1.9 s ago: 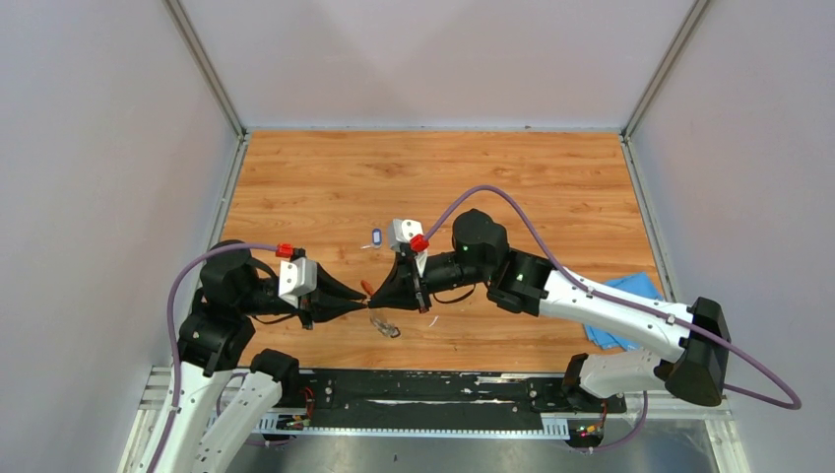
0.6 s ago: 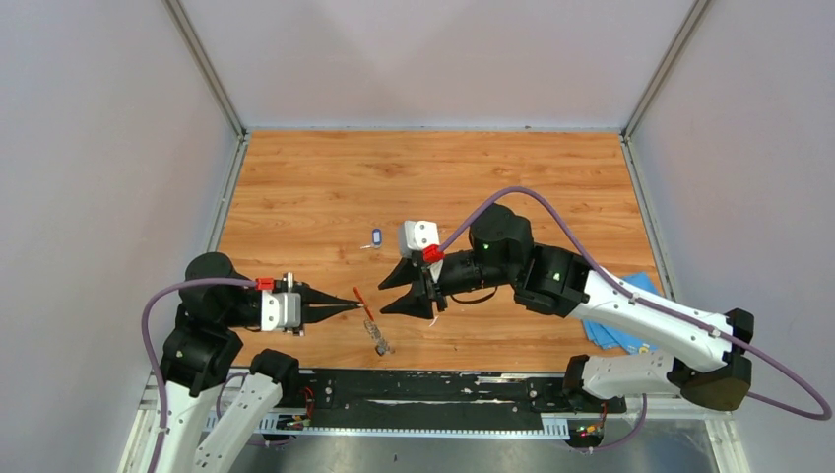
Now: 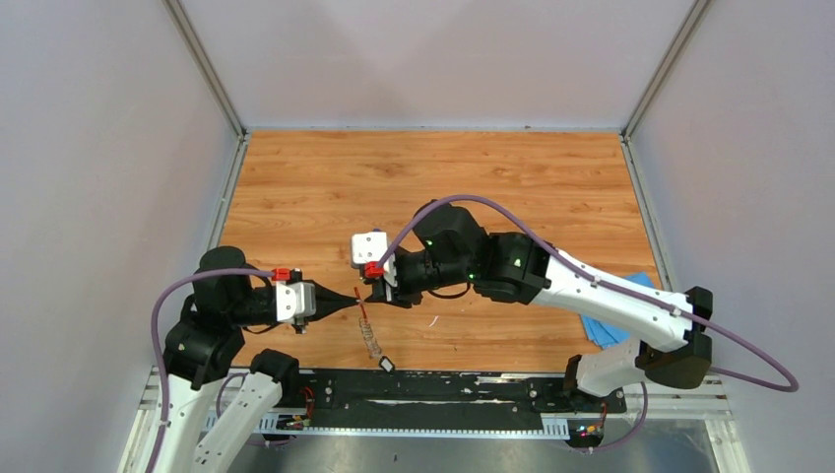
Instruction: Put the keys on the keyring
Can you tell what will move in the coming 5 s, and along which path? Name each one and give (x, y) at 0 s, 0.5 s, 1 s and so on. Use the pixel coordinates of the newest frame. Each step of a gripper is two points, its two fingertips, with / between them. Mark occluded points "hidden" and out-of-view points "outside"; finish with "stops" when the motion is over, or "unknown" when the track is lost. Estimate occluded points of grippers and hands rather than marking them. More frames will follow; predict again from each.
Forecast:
key with black tag: (386, 363) (371, 332) (382, 351) (387, 350) (374, 354) (382, 346) (374, 347) (383, 348) (376, 360) (384, 357) (398, 343)
robot's left gripper: (359, 301)/(359, 301) (358, 297)/(358, 297) (356, 300)/(356, 300) (353, 296)/(355, 319) (357, 303)/(357, 313) (357, 307)/(357, 315) (353, 308)/(354, 326) (348, 290)/(352, 311) (352, 287)/(356, 317) (358, 288)/(360, 311) (362, 304)/(362, 308)
robot's right gripper: (364, 300)/(363, 285) (359, 306)/(357, 294) (356, 301)/(356, 301) (372, 311)/(372, 311) (362, 311)/(362, 311) (358, 313)/(358, 313) (360, 312)/(360, 312) (365, 306)/(365, 306) (364, 315)/(364, 315) (360, 314)/(360, 314) (356, 311)/(356, 311)

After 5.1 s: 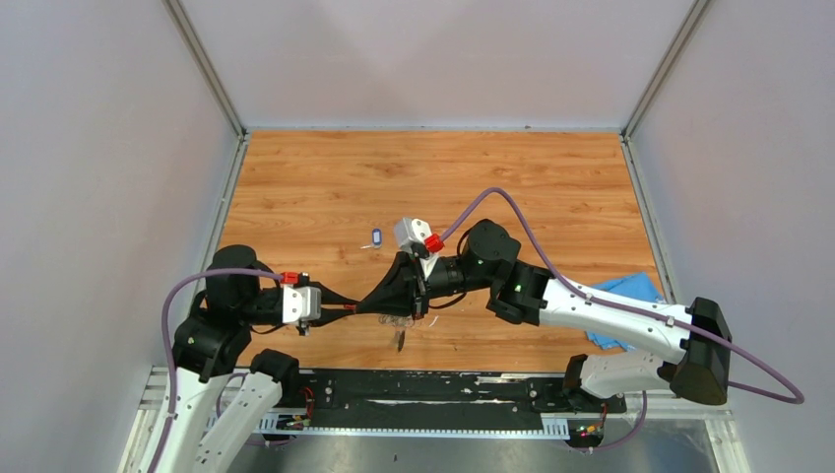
metal keyring plate with red handle: (376, 315) (373, 314) (370, 314) (368, 306) (372, 296) (374, 291) (373, 292) (372, 287) (360, 285) (356, 287) (353, 284)
key with black tag: (401, 338) (389, 341) (378, 343) (366, 340) (372, 316) (373, 312) (370, 327) (372, 311) (344, 311) hidden hidden
robot's left gripper: (362, 305)/(362, 309) (356, 283)/(359, 312) (344, 282)/(350, 309) (352, 279)/(357, 302) (360, 261)/(366, 280) (363, 270)/(365, 276) (365, 267)/(365, 267) (364, 259)/(364, 259) (358, 255)/(358, 255) (355, 275)/(355, 275) (354, 285)/(354, 285)
robot's right gripper: (355, 310)/(355, 310) (356, 312)/(356, 312) (360, 294)/(360, 294) (363, 270)/(363, 270) (359, 263)/(359, 263) (359, 260)/(359, 260) (358, 254)/(358, 254) (362, 247)/(362, 247) (364, 251)/(364, 251) (360, 271)/(365, 262) (371, 297)/(375, 278)

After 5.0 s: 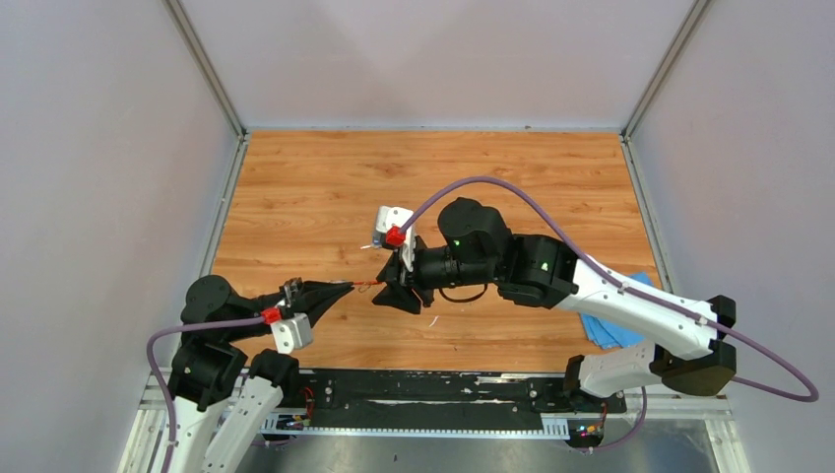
metal keyring plate with red handle: (352, 284) (347, 271) (338, 261) (332, 256) (329, 258) (328, 261) (332, 266) (375, 300) (379, 315) stops
key with black tag: hidden hidden hidden hidden hidden hidden hidden (415, 323) (389, 361) (402, 360) (395, 361)
robot's left gripper: (354, 285)/(354, 285) (351, 277)/(351, 277) (345, 273)/(345, 273) (343, 274)/(343, 274) (342, 279)/(342, 279) (343, 277)/(343, 277) (345, 280)/(345, 280) (345, 267)/(351, 288) (357, 286)/(359, 296) stops
robot's right gripper: (372, 300)/(375, 281) (373, 320)/(377, 300) (352, 295)/(357, 276) (348, 283)/(351, 268) (352, 276)/(353, 274) (356, 275)/(356, 275) (354, 270)/(354, 270) (359, 280)/(359, 280) (363, 291)/(363, 291) stops

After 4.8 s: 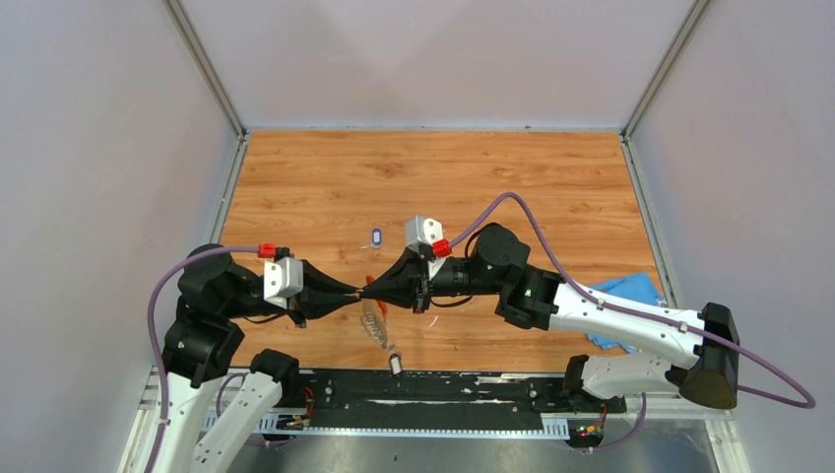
metal keyring plate with red handle: (374, 315) (374, 315) (373, 315) (372, 315) (366, 313) (365, 316) (364, 320) (363, 319) (363, 318) (361, 319) (360, 328)
key with black tag: (395, 362) (394, 360) (394, 358) (393, 355) (372, 343) (371, 345) (372, 356) (370, 350) (370, 345) (374, 348) (377, 356)
robot's left gripper: (361, 290)/(362, 296) (360, 294)/(361, 304) (363, 293)/(363, 295) (362, 296)/(362, 300) (362, 298)/(362, 298) (359, 301)/(359, 303) (358, 302)/(358, 303) (357, 299)/(357, 305) (356, 297)/(357, 308) (357, 306)/(357, 306) (352, 319)/(352, 319)
robot's right gripper: (358, 293)/(358, 293) (359, 294)/(359, 294) (359, 297)/(359, 297) (356, 298)/(356, 298) (354, 300)/(354, 300) (352, 304)/(352, 304) (354, 306)/(354, 306) (354, 307)/(354, 307) (351, 309)/(351, 309) (351, 310)/(351, 308) (378, 313)/(376, 294)

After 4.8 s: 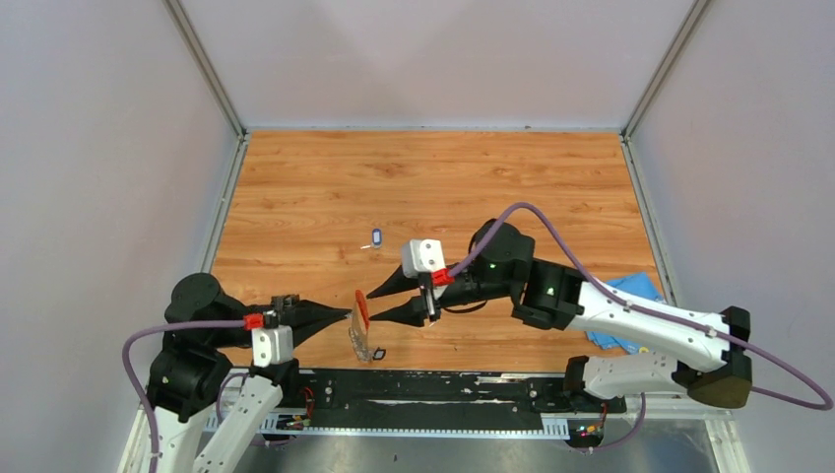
metal keyring plate with red handle: (360, 327) (360, 329) (360, 322) (358, 317) (354, 300) (348, 296) (342, 306) stops
key with black tag: (378, 354) (375, 361) (371, 343) (365, 342) (361, 337) (359, 325) (356, 330) (350, 337) (351, 339) (360, 333) (357, 335)
key with blue tag: (374, 239) (374, 239) (374, 239) (374, 239) (374, 239) (374, 239) (375, 240) (376, 242) (379, 248) (382, 255) hidden
robot's left gripper: (352, 313)/(352, 313) (351, 324)/(351, 324) (353, 308)/(353, 308) (351, 304)/(351, 304) (347, 284)/(347, 284) (338, 281)/(338, 281) (334, 288)/(334, 288) (334, 288)/(334, 288) stops
robot's right gripper: (368, 317)/(365, 299) (374, 320)/(372, 301) (359, 325)/(356, 307) (360, 299)/(359, 282) (394, 221)/(404, 206) (389, 247)/(397, 237) (370, 249)/(375, 239) (374, 247)/(374, 247) (388, 253)/(388, 253) (410, 281)/(414, 276) (373, 262)/(379, 252)

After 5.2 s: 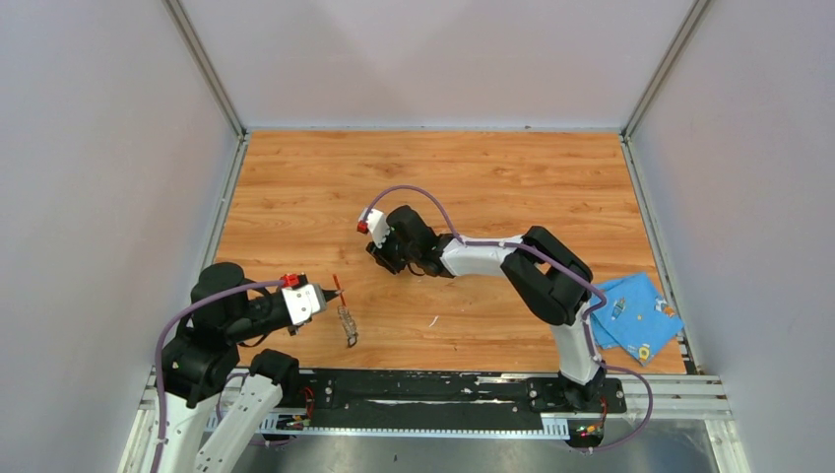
key with blue tag: hidden hidden hidden (416, 300) (422, 323) (412, 327) stops
robot's right gripper: (377, 262)/(381, 255) (382, 260)/(382, 258) (392, 265)/(392, 265) (422, 304)/(422, 304) (420, 310)/(420, 310) (408, 320)/(408, 320) (400, 319)/(403, 312) (409, 315)/(416, 303) (413, 324)/(419, 315) (411, 320)/(415, 315) (410, 317)/(413, 314)

